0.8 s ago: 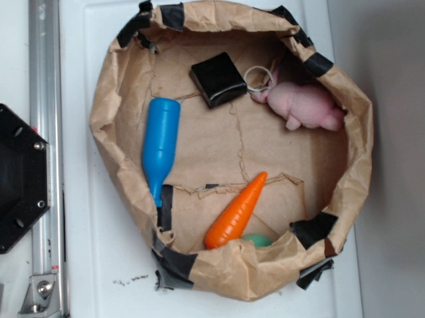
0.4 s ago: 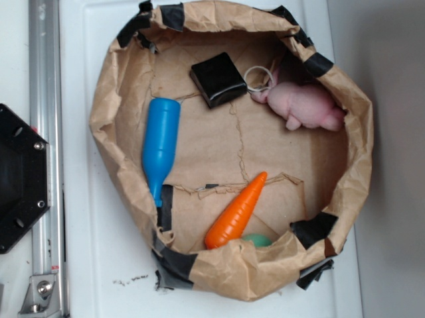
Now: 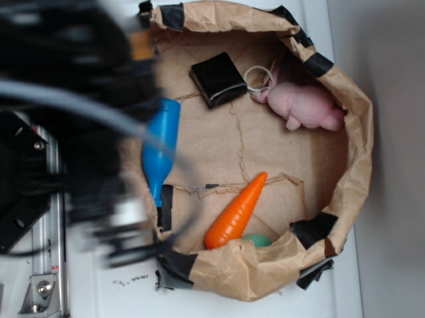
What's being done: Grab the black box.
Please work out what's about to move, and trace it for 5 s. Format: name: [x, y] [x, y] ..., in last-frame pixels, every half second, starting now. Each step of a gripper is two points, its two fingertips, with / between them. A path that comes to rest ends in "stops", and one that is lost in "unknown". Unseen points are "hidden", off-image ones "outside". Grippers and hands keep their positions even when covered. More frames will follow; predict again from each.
black robot gripper: [116, 192]/[106, 99] [177, 159]/[159, 75] [238, 126]/[212, 50] [233, 118]/[208, 41] [235, 117]/[210, 41] [242, 116]/[216, 43] [250, 134]/[226, 63] [255, 135]/[231, 68] [248, 117]/[226, 52] [241, 107]/[220, 45] [239, 114]/[217, 50]

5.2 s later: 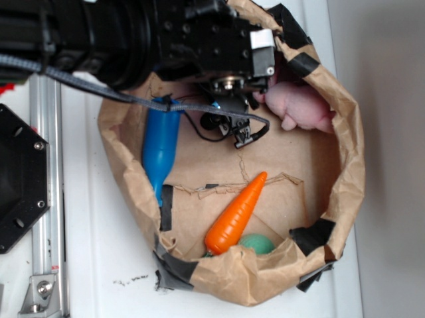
black robot gripper: [238, 118]/[216, 53] [233, 118]/[210, 52] [224, 127]/[205, 54] [220, 124]/[207, 53] [223, 115]/[209, 51] [220, 116]/[208, 58] [218, 118]/[208, 65] [221, 123]/[211, 74] [217, 149]/[209, 103] [211, 127]/[201, 80] [205, 105]/[193, 57]

